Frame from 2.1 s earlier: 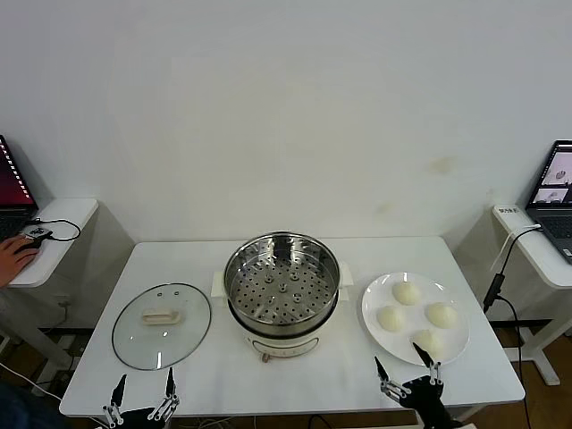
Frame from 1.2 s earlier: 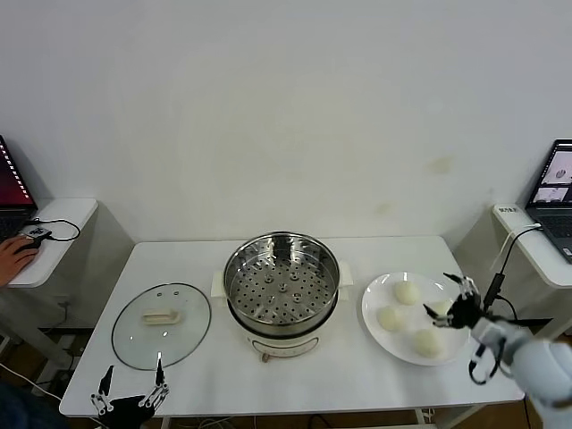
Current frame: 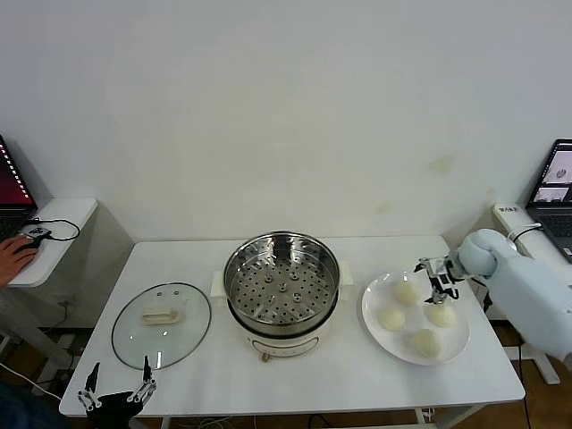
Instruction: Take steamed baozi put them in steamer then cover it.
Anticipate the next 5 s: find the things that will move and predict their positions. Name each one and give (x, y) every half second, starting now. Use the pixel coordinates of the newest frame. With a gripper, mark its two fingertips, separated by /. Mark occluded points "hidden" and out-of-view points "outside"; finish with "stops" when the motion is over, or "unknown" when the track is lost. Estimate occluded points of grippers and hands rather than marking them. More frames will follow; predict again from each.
white baozi: (407, 292) (406, 292) (405, 288) (403, 272) (368, 231) (307, 228) (285, 249) (280, 255) stops
robot's left gripper: (98, 365)/(146, 358) (98, 366)/(145, 359) (98, 367)/(145, 359) (102, 364)/(149, 357) (104, 355)/(151, 348) (102, 349)/(149, 342) (98, 352)/(145, 344) (98, 352)/(145, 344) (96, 351)/(143, 342) (93, 346)/(140, 340) (96, 344)/(143, 339)
robot's right gripper: (413, 276)/(422, 304) (407, 279)/(415, 304) (407, 280)/(413, 299) (406, 252)/(412, 272) (348, 206)/(357, 229) (287, 228)/(303, 246) (274, 247)/(293, 258) (271, 250)/(294, 261) (278, 227)/(305, 248) (353, 229)/(369, 262) (403, 268)/(413, 302)

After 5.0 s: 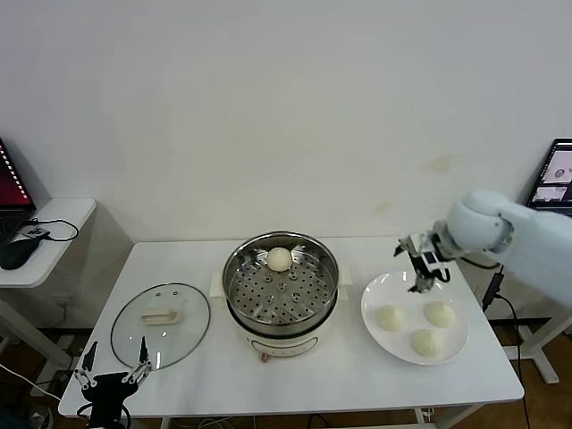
white baozi: (391, 318) (391, 318) (391, 318) (389, 317) (388, 291) (357, 255) (289, 247) (255, 264) (253, 270) (250, 277) (248, 281)
robot's left gripper: (96, 344)/(143, 339) (95, 347)/(142, 342) (93, 348)/(139, 343) (94, 348)/(140, 342) (93, 345)/(140, 340) (95, 338)/(142, 334) (89, 333)/(137, 328) (87, 333)/(134, 327) (87, 334)/(134, 328) (90, 333)/(137, 327) (96, 338)/(142, 333)
robot's right gripper: (403, 268)/(413, 302) (410, 298)/(419, 330) (395, 301)/(401, 332) (388, 306)/(393, 331) (394, 285)/(398, 309) (345, 228)/(347, 254) (274, 237)/(275, 264) (253, 261)/(254, 287) (255, 262)/(257, 294) (312, 238)/(320, 271) (396, 265)/(409, 299)

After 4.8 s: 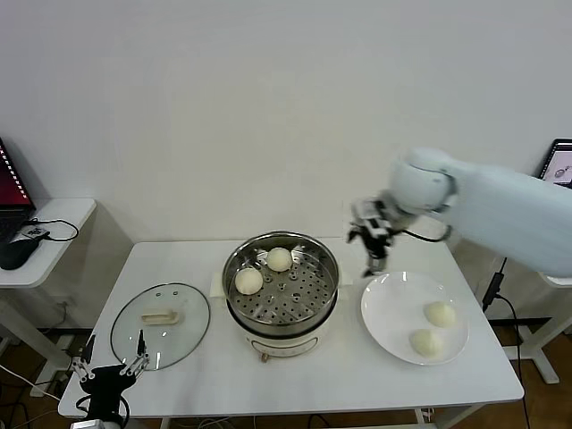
white baozi: (426, 342) (426, 342) (426, 341) (426, 339) (426, 337) (386, 315) (337, 287) (292, 273) (281, 295) (280, 305) (280, 305)
robot's right gripper: (368, 251)/(380, 285) (416, 294)/(430, 328) (429, 322)/(442, 355) (426, 329)/(435, 358) (426, 327)/(433, 351) (408, 268)/(413, 291) (331, 230)/(340, 255) (284, 267)/(301, 288) (270, 291)/(292, 306) (266, 293)/(295, 310) (284, 250)/(311, 275)

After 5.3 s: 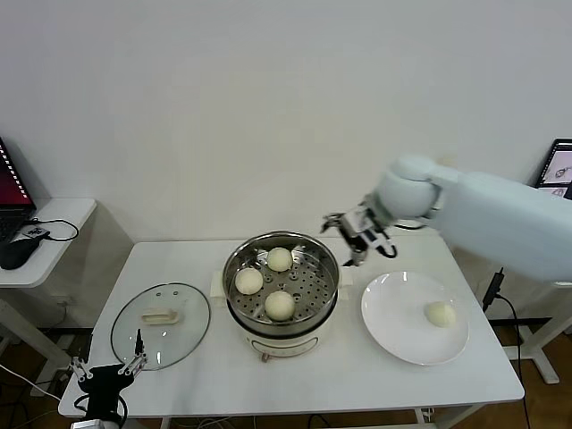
white baozi: (441, 314) (441, 314) (441, 314) (441, 314) (440, 313) (435, 298) (402, 260) (345, 242) (308, 264) (307, 275) (308, 279)
robot's right gripper: (338, 234)/(354, 267) (418, 260)/(426, 293) (450, 288)/(456, 319) (444, 301)/(449, 331) (438, 302)/(443, 328) (440, 295)/(444, 317) (402, 236)/(404, 261) (332, 231)/(334, 257) (310, 254)/(312, 279) (308, 265)/(310, 289) (310, 258)/(312, 290)

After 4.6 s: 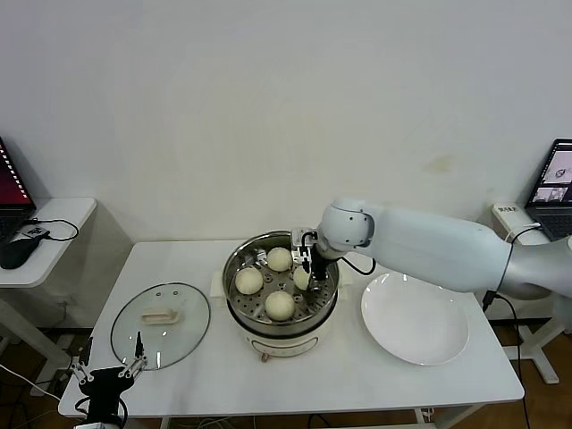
robot's left gripper: (92, 339)/(138, 334) (91, 338)/(137, 332) (89, 334)/(135, 328) (82, 329)/(129, 328) (98, 320)/(127, 337) (130, 315)/(144, 335) (143, 304)/(152, 324) (147, 295)/(154, 316) (150, 289)/(157, 309) (149, 286)/(156, 304) (148, 294)/(151, 299)
robot's right gripper: (308, 267)/(310, 291) (311, 254)/(312, 287) (316, 236)/(310, 270) (334, 222)/(310, 250) (432, 228)/(394, 241) (496, 254)/(451, 260) (517, 268)/(470, 272) (523, 277)/(475, 281) (522, 283)/(475, 286) (518, 288)/(472, 291) (513, 288)/(467, 291)

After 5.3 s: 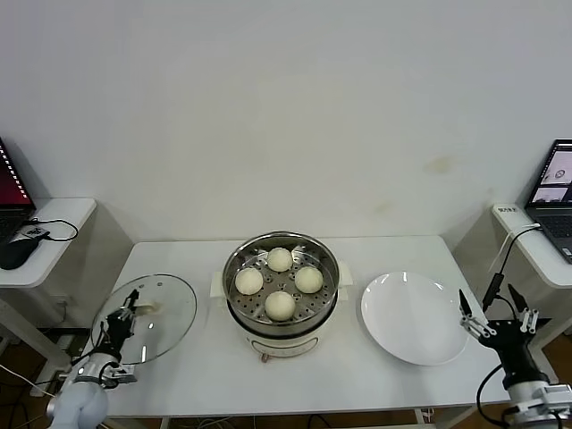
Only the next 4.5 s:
glass lid with cream handle: (144, 319) (123, 298) (174, 277) (215, 273) (255, 269) (269, 271) (276, 274) (281, 276) stops
robot's left gripper: (136, 290)/(138, 292) (111, 268)/(113, 270) (159, 240)/(160, 243) (219, 230)/(221, 232) (249, 231)/(250, 233) (268, 235)/(268, 238) (277, 240)/(277, 243) (275, 242)/(275, 244) (273, 239)/(275, 251) (258, 241)/(267, 268)
robot's right gripper: (507, 286)/(461, 290) (489, 287)/(446, 294) (466, 299)/(425, 308) (456, 306)/(416, 315) (450, 314)/(411, 324) (444, 317)/(406, 328) (440, 319)/(402, 329) (437, 320)/(400, 330) stops

